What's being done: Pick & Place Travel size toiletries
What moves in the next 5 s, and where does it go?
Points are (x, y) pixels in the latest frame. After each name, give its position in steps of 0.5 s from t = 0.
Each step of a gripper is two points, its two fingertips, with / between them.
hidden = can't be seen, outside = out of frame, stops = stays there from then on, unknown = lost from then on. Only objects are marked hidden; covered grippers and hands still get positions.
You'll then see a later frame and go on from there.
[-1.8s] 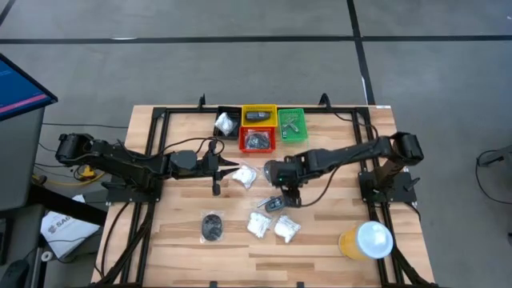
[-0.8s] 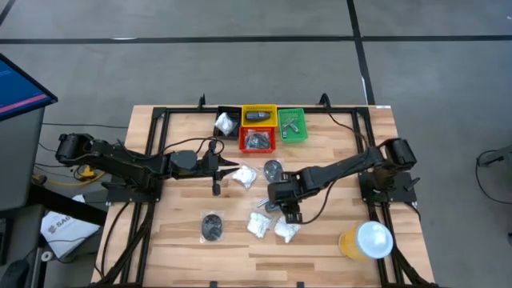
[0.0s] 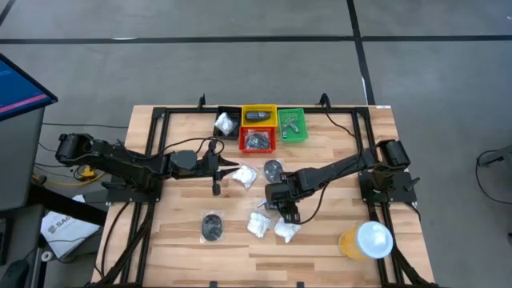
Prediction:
robot's right gripper: (283, 208)/(282, 196) (284, 209)/(283, 197) (285, 211)/(284, 199) (284, 211)/(283, 200) (283, 211)/(283, 200) (283, 208)/(282, 198) (279, 201)/(278, 191) (276, 187)/(276, 177) (272, 174)/(272, 164) (263, 154)/(264, 145) (259, 136)/(261, 127)

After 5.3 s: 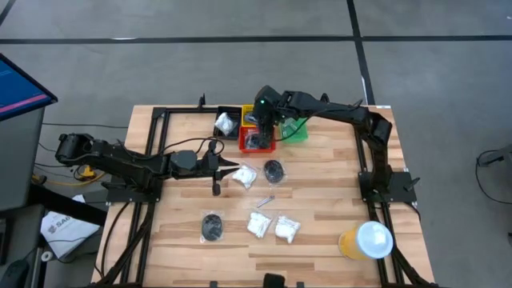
small dark gray toiletry bottle: (254, 119) (254, 108) (255, 102) (258, 103) (259, 106) (263, 112) hidden hidden hidden (266, 114) (266, 114)
robot's right gripper: (259, 127)/(261, 118) (260, 114)/(263, 106) (257, 112)/(261, 105) (259, 109)/(264, 103) (260, 111)/(265, 104) (260, 112)/(266, 103) (259, 112)/(266, 103) (259, 115)/(265, 106) (262, 135)/(267, 125) (262, 150)/(264, 139) (261, 170)/(262, 158)

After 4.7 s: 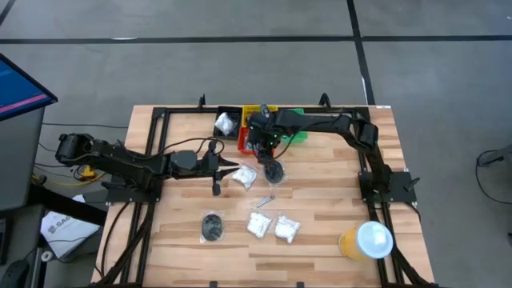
robot's right gripper: (261, 156)/(264, 144) (262, 179)/(262, 167) (264, 201)/(263, 188) (268, 221)/(266, 207) (272, 237)/(270, 222) (272, 236)/(270, 222) (274, 237)/(273, 222) (274, 235)/(275, 223) (276, 235)/(275, 231) (279, 231)/(279, 231) (275, 231)/(275, 231)

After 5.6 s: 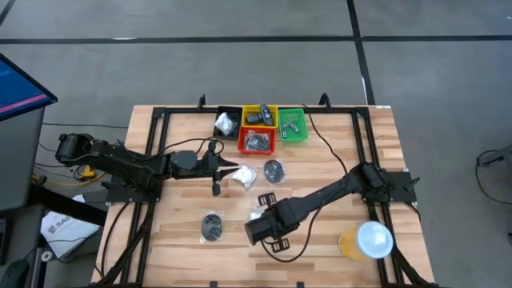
white plastic-wrapped packet: hidden hidden hidden hidden (250, 202) (244, 202) (239, 205) stops
robot's left gripper: (239, 165)/(239, 168) (239, 165)/(239, 168) (240, 174)/(240, 178) (241, 177)/(238, 191) (241, 182)/(235, 196) (238, 189)/(233, 199) (236, 194)/(236, 194) (236, 194)/(236, 194) (240, 187)/(239, 191) (239, 181)/(238, 191) (239, 186)/(237, 196)
robot's right gripper: (267, 222)/(267, 222) (260, 212)/(260, 212) (251, 202)/(251, 202) (242, 196)/(242, 196) (234, 190)/(234, 190) (232, 184)/(232, 184) (232, 183)/(232, 183) (234, 183)/(234, 183) (244, 182)/(244, 182) (252, 183)/(252, 183) (252, 183)/(252, 183)

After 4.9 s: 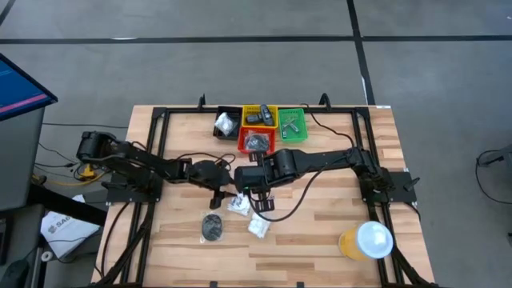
white plastic-wrapped packet: (239, 204) (239, 204) (238, 202) (238, 192) (238, 182) (234, 146) (232, 134) (230, 122) stops
robot's left gripper: (238, 185)/(237, 195) (240, 190)/(238, 200) (239, 195)/(238, 201) (240, 194)/(240, 194) (236, 178)/(236, 178) (229, 146)/(229, 146) (214, 120)/(214, 120) (221, 115)/(221, 115) (222, 115)/(222, 115) (221, 114)/(225, 117) (219, 117)/(223, 121)
robot's right gripper: (252, 183)/(252, 183) (251, 183)/(251, 183) (252, 183)/(252, 183) (253, 184)/(253, 184) (251, 184)/(251, 184) (241, 183)/(241, 183) (238, 169)/(238, 169) stops

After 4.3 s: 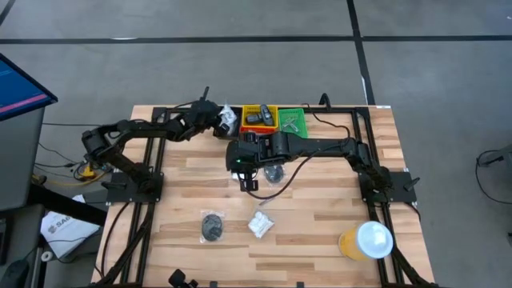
robot's left gripper: (220, 113)/(222, 114) (220, 113)/(224, 117) (225, 139)/(227, 143) (229, 161)/(229, 167) (230, 170)/(230, 177) (231, 180)/(230, 187) stops
robot's right gripper: (236, 164)/(236, 164) (237, 164)/(237, 164) (240, 172)/(240, 172) (240, 185)/(240, 185) (248, 197)/(248, 197) (254, 213)/(254, 213) (261, 223)/(261, 223) (263, 231)/(262, 228) (261, 236)/(259, 225) stops

